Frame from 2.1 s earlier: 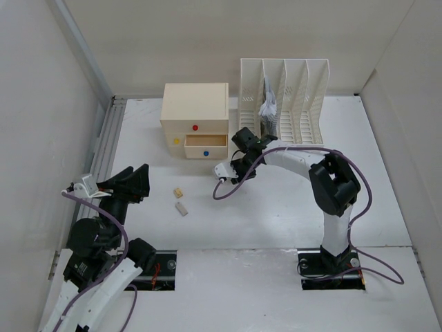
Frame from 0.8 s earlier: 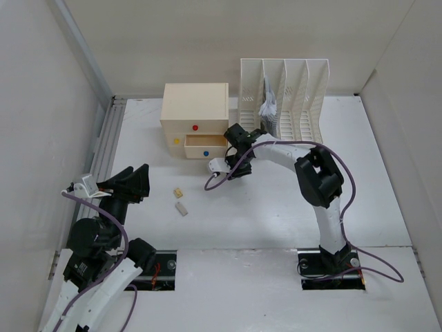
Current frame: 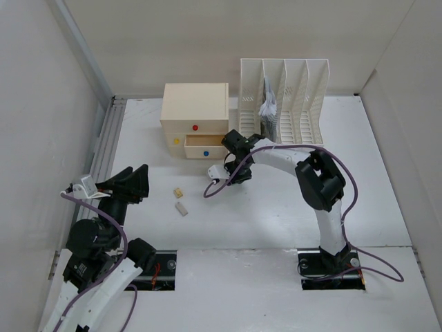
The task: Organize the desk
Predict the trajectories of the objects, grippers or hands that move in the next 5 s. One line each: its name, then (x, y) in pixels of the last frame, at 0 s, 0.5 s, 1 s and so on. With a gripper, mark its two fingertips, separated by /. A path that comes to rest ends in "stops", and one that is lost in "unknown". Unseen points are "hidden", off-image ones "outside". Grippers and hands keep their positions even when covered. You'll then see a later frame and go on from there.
robot's left gripper: (131, 166)/(145, 164) (131, 166)/(145, 164) (131, 166)/(145, 164) (131, 166)/(145, 164) (131, 166)/(145, 164) (131, 166)/(145, 164) (132, 166)/(146, 164) (174, 177)/(176, 176) (192, 175)/(198, 167) (198, 156)/(202, 150) (199, 156)/(202, 152)
robot's right gripper: (239, 184)/(236, 179) (213, 174)/(211, 168) (205, 139)/(205, 132) (210, 136)/(211, 128) (207, 139)/(207, 139) (204, 156)/(204, 156) (214, 142)/(214, 142) (209, 147)/(210, 140) (228, 120)/(228, 120) (236, 121)/(236, 121) (237, 120)/(237, 120)

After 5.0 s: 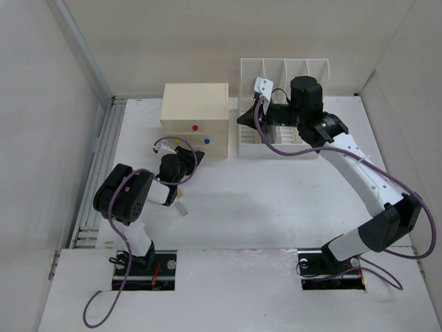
wide drawer with red knob: (198, 149) (198, 149) (198, 155) (197, 159) stops
robot's left gripper: (199, 156)/(202, 152) (198, 155)/(201, 150) (198, 160)/(200, 157) (195, 172)/(202, 165) (198, 165)/(199, 164) (160, 146)/(161, 146) (108, 175)/(131, 166) (104, 175)/(127, 166) stops
robot's right gripper: (237, 120)/(237, 120) (238, 120)/(238, 120) (237, 122)/(237, 122) (235, 124)/(236, 124) (232, 124)/(233, 122) (214, 135)/(220, 123) (187, 190)/(187, 190) (173, 201)/(176, 198) (174, 193)/(180, 187) (177, 194)/(182, 189) (178, 193)/(181, 189)

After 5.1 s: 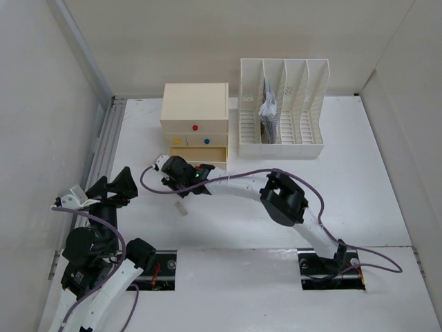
robot's right gripper: (178, 190)/(181, 186) (182, 153)/(184, 149) (193, 151)/(197, 144) (181, 191)/(185, 186) (181, 209)/(186, 203) (177, 211)/(183, 204) (179, 207)/(179, 206) (190, 169)/(191, 166) (201, 156)/(209, 142) (197, 157)/(197, 157) (201, 166)/(201, 166)

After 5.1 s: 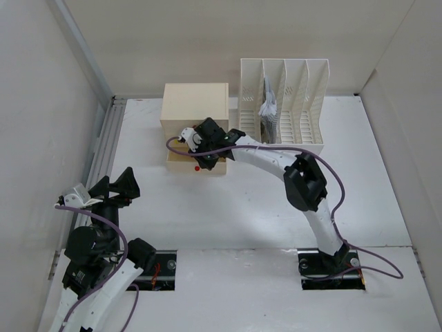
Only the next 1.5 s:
wide drawer with red knob: (197, 160) (198, 155) (198, 149) (198, 149)
robot's right gripper: (202, 166)/(202, 166) (209, 165)/(209, 165) (218, 148)/(218, 148) (189, 169)/(189, 148)

